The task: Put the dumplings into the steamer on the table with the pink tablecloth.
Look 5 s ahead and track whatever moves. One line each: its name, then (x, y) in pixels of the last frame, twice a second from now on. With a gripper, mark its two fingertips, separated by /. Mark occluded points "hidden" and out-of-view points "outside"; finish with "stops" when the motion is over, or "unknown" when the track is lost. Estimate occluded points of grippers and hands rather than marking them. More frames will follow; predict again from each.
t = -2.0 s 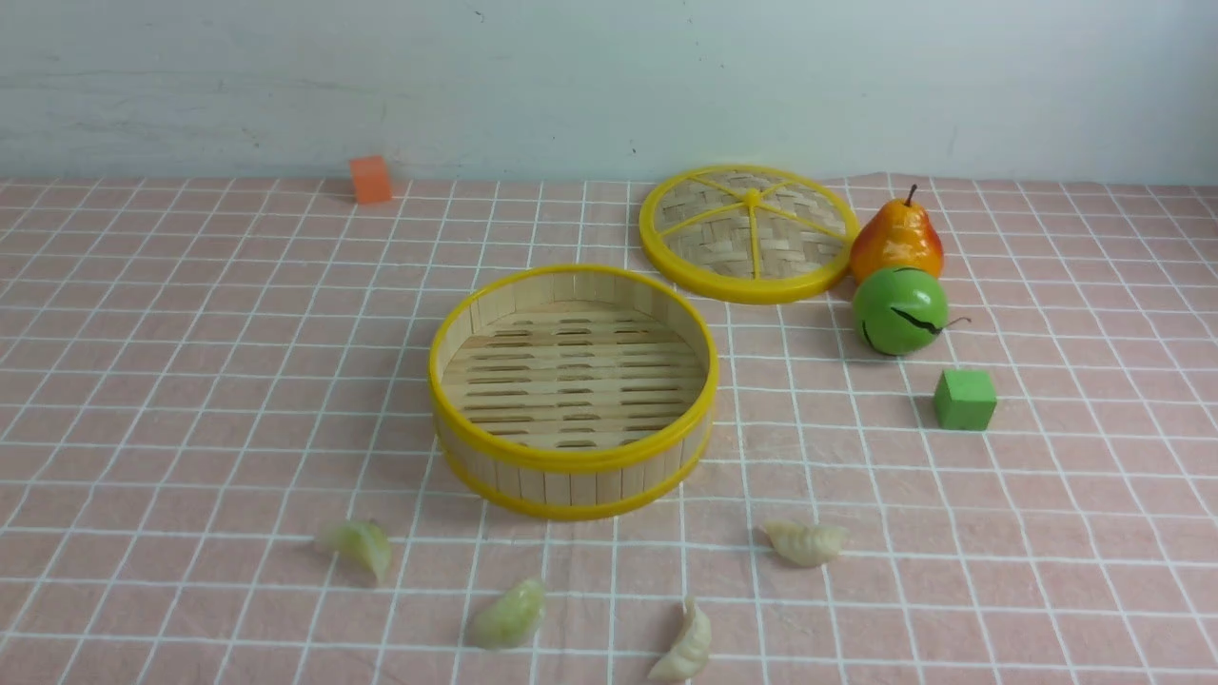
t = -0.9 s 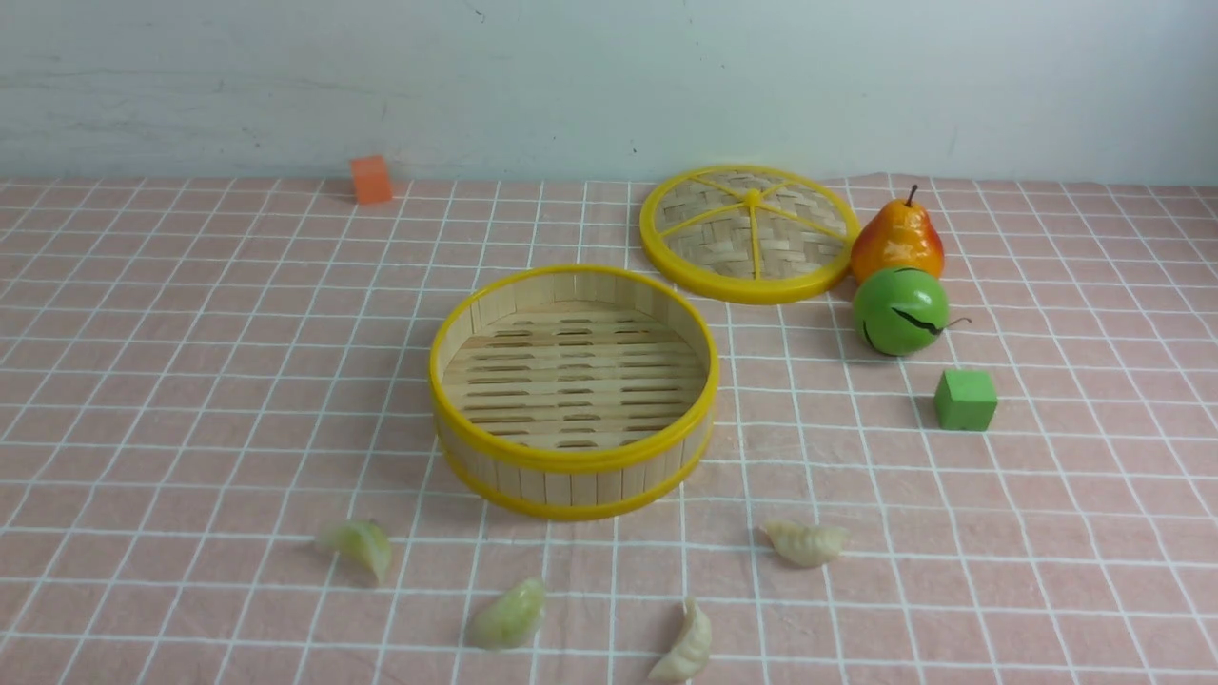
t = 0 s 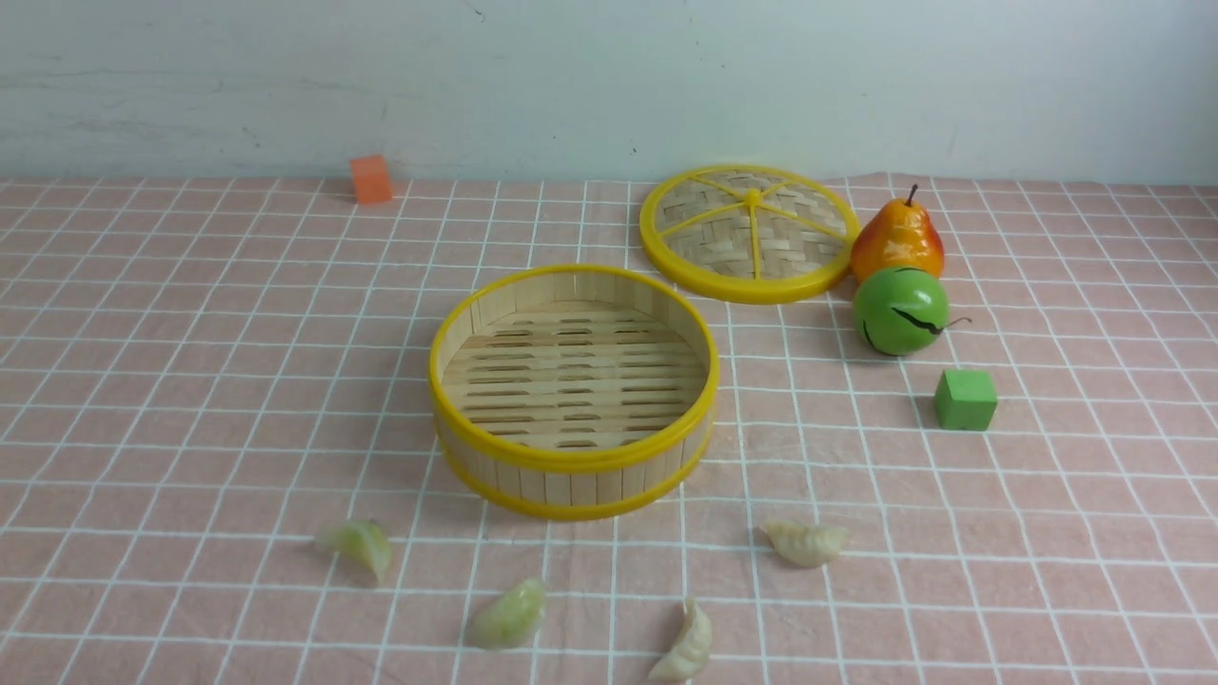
green dumpling: (358, 548) (358, 548) (358, 548) (358, 548) (358, 548) (358, 548) (355, 523) (376, 417) (544, 379) (613, 383) (617, 384)
robot's left gripper: outside outside/(69, 656) (52, 664)/(48, 634) (143, 545)/(143, 545) (220, 605)/(262, 603) (328, 561)/(416, 538) (353, 544)/(394, 531) (374, 348)/(408, 348) (600, 317)/(630, 321) (619, 382)/(652, 385) (581, 290)/(637, 297)

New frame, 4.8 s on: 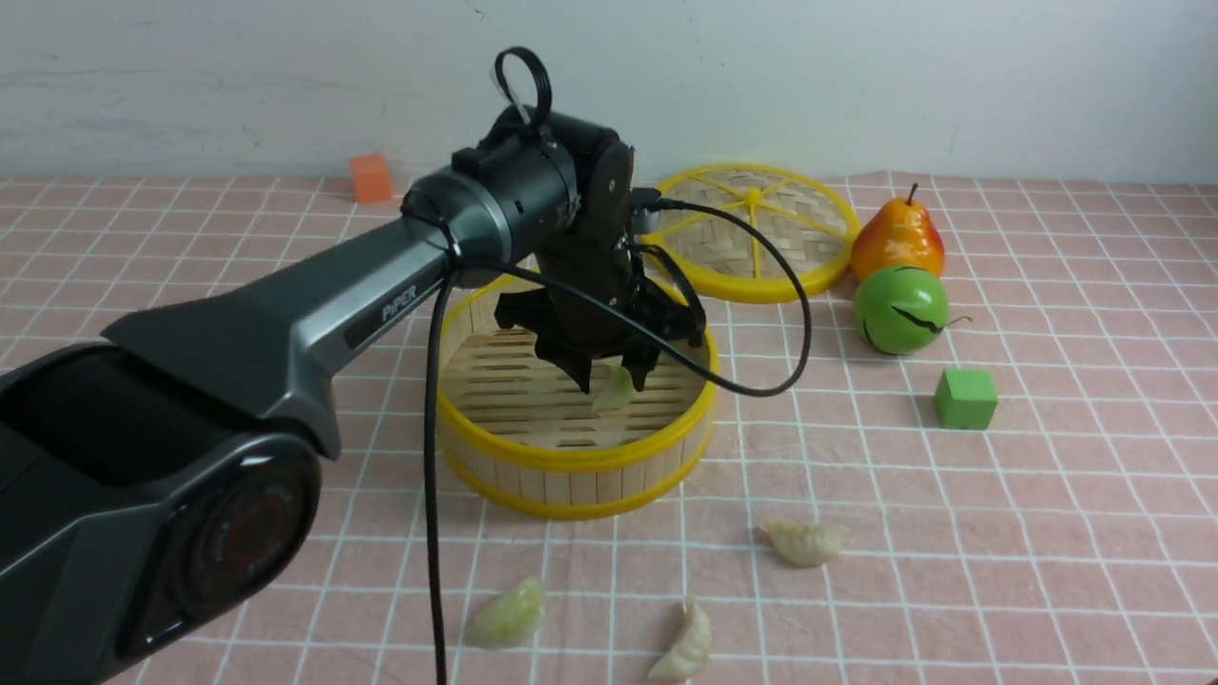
green dumpling: (510, 615) (510, 615) (510, 615) (510, 615) (506, 615) (520, 508) (539, 356) (520, 375) (508, 386) stops
robot's left gripper: (599, 372)/(649, 377) (510, 281)/(572, 294) (394, 584)/(458, 606) (466, 600)/(521, 625) (501, 597)/(534, 616) (531, 507)/(564, 523) (517, 336)/(551, 342) (501, 380)/(536, 385) (439, 164)/(493, 166) (343, 46)/(343, 46) (180, 489)/(180, 489)
robot's right gripper: outside (1046, 667)/(1056, 649) (1040, 642)/(1053, 624) (1039, 643)/(1053, 622) (1039, 645)/(1054, 622) (1038, 625)/(1055, 601) (1030, 627)/(1048, 601) (1033, 653)/(1053, 629) (1037, 672)/(1038, 670) (802, 682)/(804, 678) (698, 614)/(752, 583)

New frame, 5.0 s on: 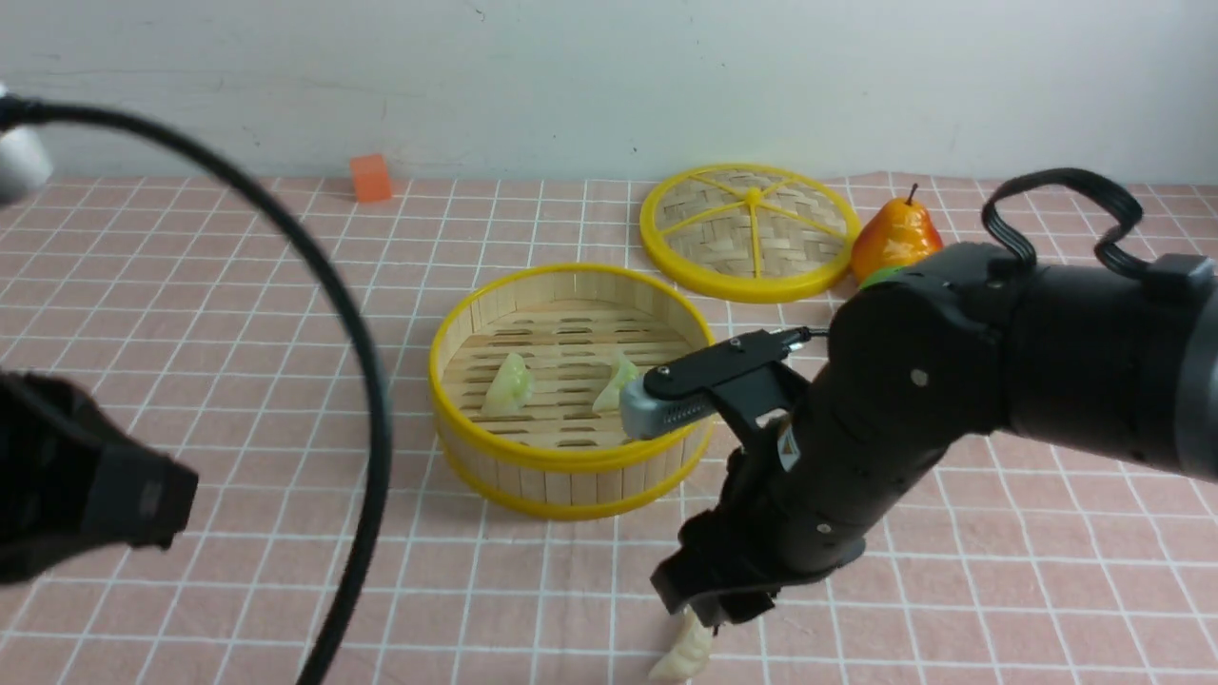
white dumpling: (685, 643) (685, 643) (681, 644) (676, 644) (671, 645) hidden hidden hidden (596, 344) stops
robot's left gripper: (180, 489)/(180, 489) (118, 632)/(118, 632) (113, 614)/(113, 614) (113, 608)/(113, 608) (97, 599)/(98, 599) (96, 595)/(96, 595) (93, 593)/(94, 593) (83, 589)/(87, 589) stops
robot's right gripper: (698, 614)/(752, 583) (660, 666)/(739, 633) (692, 673)/(709, 665) (667, 669)/(737, 613) (642, 670)/(680, 615) (600, 521)/(618, 496) (567, 349)/(591, 334) (566, 373)/(594, 361) (608, 248)/(682, 206) (796, 376)/(854, 326) (794, 557)/(838, 506)

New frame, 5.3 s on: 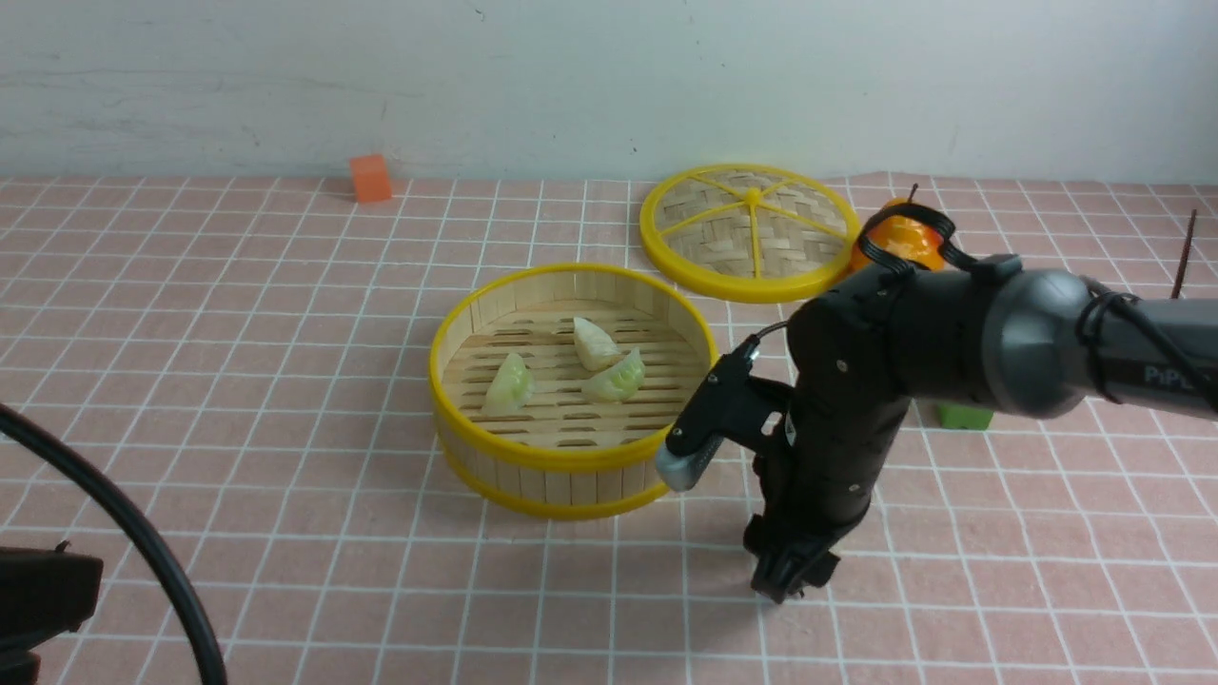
white dumpling: hidden hidden (639, 373) (596, 412) (592, 422) stops
robot's left gripper: (82, 583)/(89, 585) (77, 579)/(84, 581) (80, 568)/(87, 570) (78, 569)/(89, 571) (63, 605)/(75, 608) outside outside stops
robot's right gripper: (778, 582)/(808, 527) (801, 530)/(812, 504) (578, 328)/(600, 312) (573, 429)/(594, 414) (570, 399)/(617, 362) (694, 118)/(694, 118) (972, 310)/(973, 309) (1142, 454)/(1144, 451) (1143, 540)/(1143, 540) outside outside

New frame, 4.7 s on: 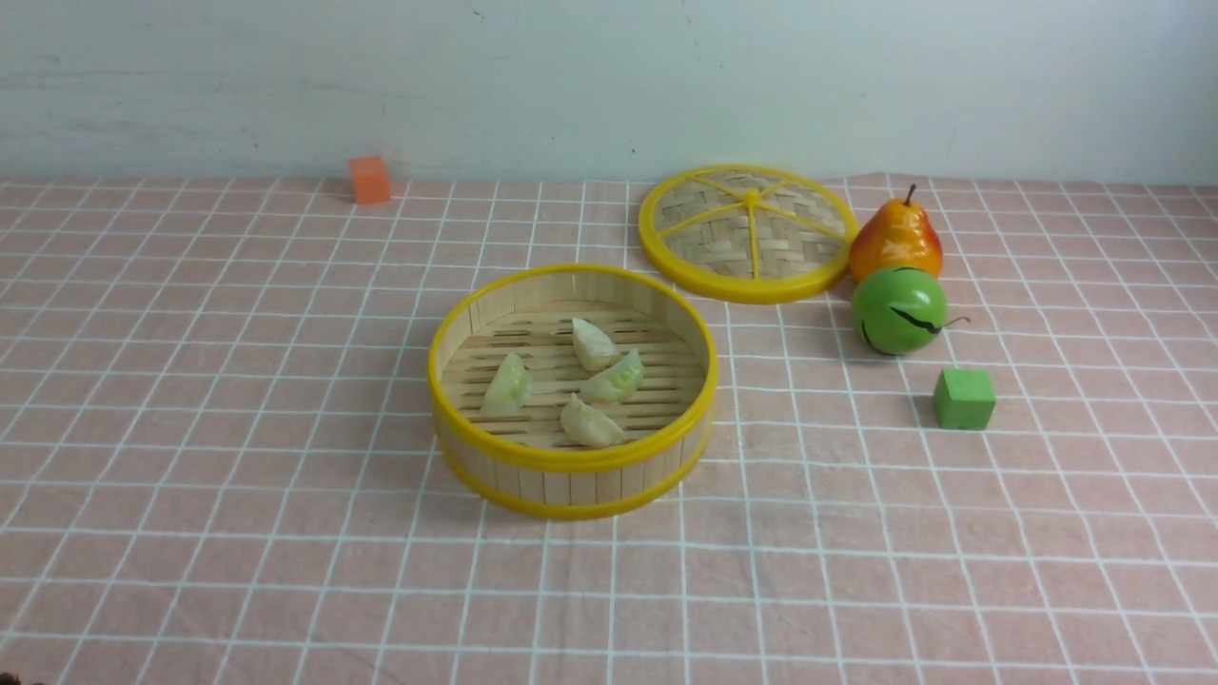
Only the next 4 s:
robot's left gripper: outside outside outside outside (14, 633)/(14, 633) outside outside stops

